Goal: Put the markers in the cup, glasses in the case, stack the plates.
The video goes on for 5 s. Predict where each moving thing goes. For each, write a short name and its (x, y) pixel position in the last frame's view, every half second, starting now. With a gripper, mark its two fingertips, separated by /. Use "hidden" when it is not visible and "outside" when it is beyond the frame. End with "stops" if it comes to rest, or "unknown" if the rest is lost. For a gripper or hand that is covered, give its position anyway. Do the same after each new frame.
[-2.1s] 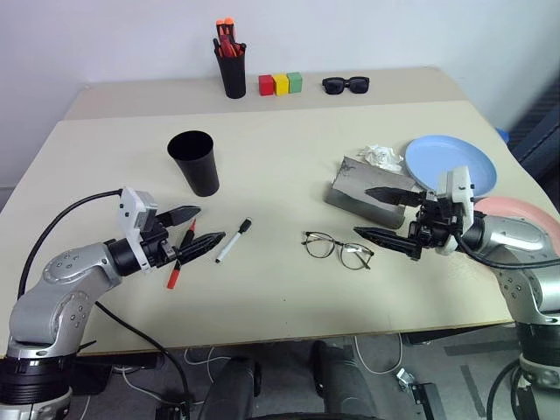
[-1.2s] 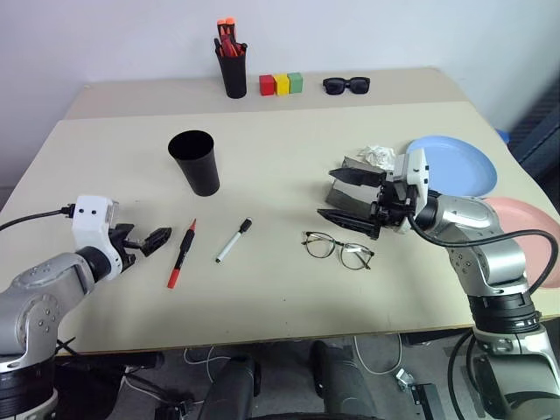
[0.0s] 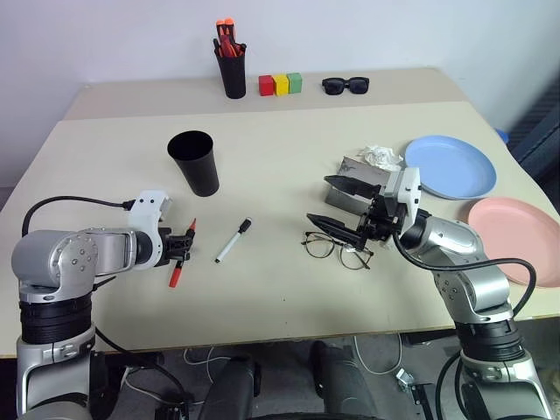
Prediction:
red and black pen: (182, 254) (187, 170) (169, 80) (165, 85) (178, 124) (184, 153) hidden (184, 153) stops
white marker with black cap: (234, 241) (234, 241) (234, 241) (234, 241) (234, 241) (234, 241) (234, 241) (234, 241) (236, 233) (233, 170) (185, 60)
left gripper: (185, 240)/(191, 243) (187, 157)/(192, 160) (163, 70)/(170, 72) (159, 76)/(166, 77) (162, 95)/(182, 98) (174, 122)/(215, 129) (216, 183)/(255, 191) (237, 216)/(266, 224) (245, 214)/(261, 218) (242, 145)/(249, 147) (180, 20)/(188, 22)
right gripper: (306, 214)/(324, 178) (315, 225)/(327, 189) (314, 215)/(328, 179) (312, 212)/(326, 177) (312, 211)/(327, 175) (312, 210)/(327, 174) (311, 208)/(326, 172) (311, 205)/(327, 170) stops

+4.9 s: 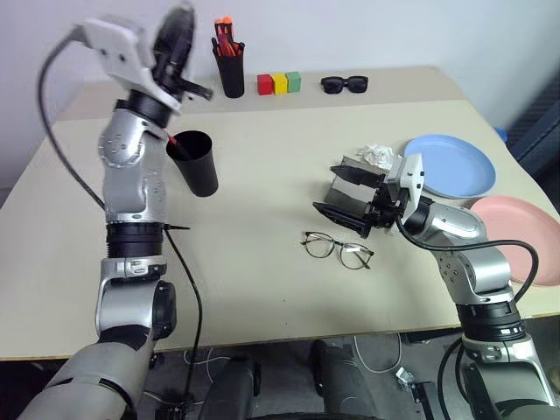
white marker with black cap: (187, 48) (178, 108) hidden hidden (200, 157) (200, 157) (194, 158) stops
gray glasses case: (369, 192) (369, 192) (369, 192) (369, 192) (369, 192) (360, 206) (296, 196) stops
left gripper: (183, 7)/(192, 9) (167, 74)/(176, 75) (174, 94)/(198, 97) (181, 87)/(220, 97) (220, 160)/(239, 186) (216, 162)/(235, 187) (214, 160)/(235, 185) (215, 160)/(237, 184) (214, 167)/(234, 192) (210, 188)/(226, 216) (203, 211)/(211, 248)
right gripper: (312, 203)/(329, 168) (312, 203)/(329, 168) (312, 202)/(330, 167) (320, 191)/(341, 160) (338, 213)/(354, 196) (338, 206)/(344, 200) (277, 208)/(282, 203) (277, 214)/(282, 208) (289, 214)/(295, 202) (316, 217)/(327, 187) (323, 248)/(338, 215)

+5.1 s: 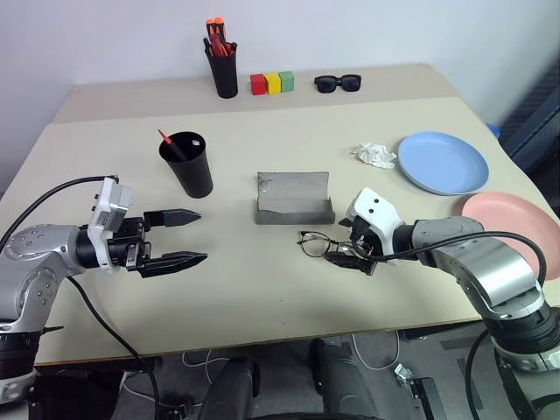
gray glasses case: (293, 199) (293, 199) (293, 199) (293, 199) (293, 199) (293, 200) (292, 204) (291, 204) (287, 205) (284, 205) (279, 206)
thin-framed eyeglasses: (333, 249) (335, 249) (329, 233) (311, 210) (297, 207) (289, 207) (291, 210) (291, 210) (287, 211) (284, 212) (279, 214)
left gripper: (201, 216)/(208, 255) (209, 218)/(216, 258) (210, 214)/(218, 253) (208, 212)/(219, 251) (209, 210)/(221, 249) (209, 207)/(223, 247) (211, 204)/(225, 243) (214, 205)/(229, 243) stops
right gripper: (323, 255)/(339, 222) (333, 247)/(338, 236) (327, 227)/(329, 223) (309, 203)/(312, 199) (294, 202)/(297, 198) (285, 202)/(289, 190) (284, 187)/(296, 152) (291, 162)/(306, 141) (309, 175)/(327, 153) (310, 179)/(330, 160) (305, 180)/(325, 166)

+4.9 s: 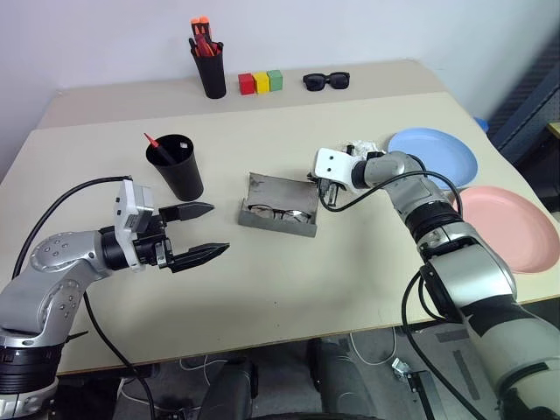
red and black pen: (168, 157) (168, 157) (168, 157) (174, 155) (179, 154) (184, 153) (180, 154) (177, 155) (176, 155) (176, 155) (169, 157)
white marker with black cap: (185, 161) (185, 161) (185, 161) (190, 160) (195, 158) (200, 157) (196, 158) (193, 159) (193, 159) (193, 159) (185, 161)
gray glasses case: (280, 205) (277, 213) (277, 217) (280, 218) (283, 218) (285, 219) (283, 219) (280, 220) (280, 220) stops
pink plate: (507, 229) (507, 229) (507, 229) (511, 232) (515, 236) (518, 238) (512, 196) (506, 154) (469, 141) (441, 158) (439, 160)
crumpled white tissue: (365, 152) (365, 152) (365, 152) (369, 153) (374, 155) (377, 156) (375, 155) (372, 155) (372, 155) (372, 155) (366, 153)
left gripper: (215, 207)/(230, 244) (215, 207)/(230, 244) (215, 205)/(230, 242) (220, 193)/(235, 229) (225, 181)/(240, 215) (229, 173)/(244, 205) (233, 180)/(246, 212) (237, 187)/(248, 220) (233, 189)/(245, 223) (224, 192)/(239, 227) (219, 195)/(235, 229)
right gripper: (308, 178)/(328, 164) (295, 191)/(312, 176) (286, 203)/(303, 193) (338, 210)/(362, 196) (391, 217)/(421, 198) (443, 229)/(476, 207) (452, 195)/(473, 179) (462, 160)/(470, 151) (417, 142)/(432, 131) (374, 134)/(403, 118) (361, 162)/(387, 147)

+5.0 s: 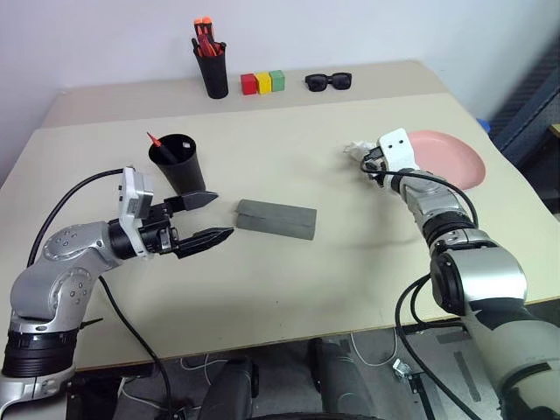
crumpled white tissue: (366, 153) (366, 153) (366, 153) (366, 153) (366, 153) (366, 153) (366, 153) (364, 156) (364, 156) (347, 164) (349, 163)
left gripper: (219, 195)/(235, 229) (214, 190)/(232, 224) (212, 191)/(230, 225) (208, 188)/(227, 222) (219, 180)/(237, 213) (220, 186)/(239, 219) (220, 186)/(239, 219) (220, 187)/(239, 220) (213, 192)/(234, 223) (214, 190)/(235, 221) (219, 189)/(238, 221)
right gripper: (361, 162)/(387, 147) (361, 153)/(380, 140) (355, 151)/(365, 144) (352, 130)/(361, 123) (350, 109)/(385, 103) (362, 154)/(393, 145) (365, 155)/(390, 144) (352, 157)/(365, 149) (355, 154)/(362, 149) (332, 157)/(350, 150) (331, 151)/(353, 136)

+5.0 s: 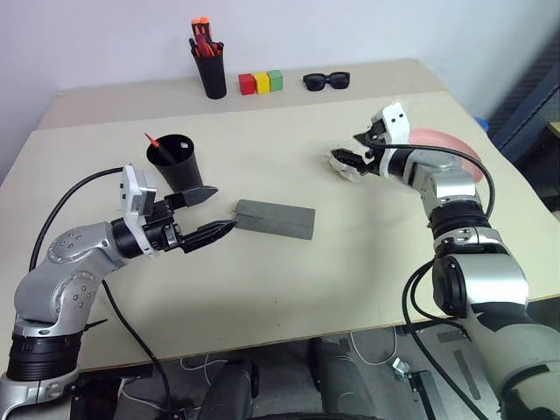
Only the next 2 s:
crumpled white tissue: (349, 163) (349, 163) (367, 145) (438, 129) (442, 158)
right gripper: (331, 151)/(353, 136) (337, 159)/(348, 151) (358, 147)/(365, 141) (417, 108)/(438, 101) (404, 100)/(444, 91)

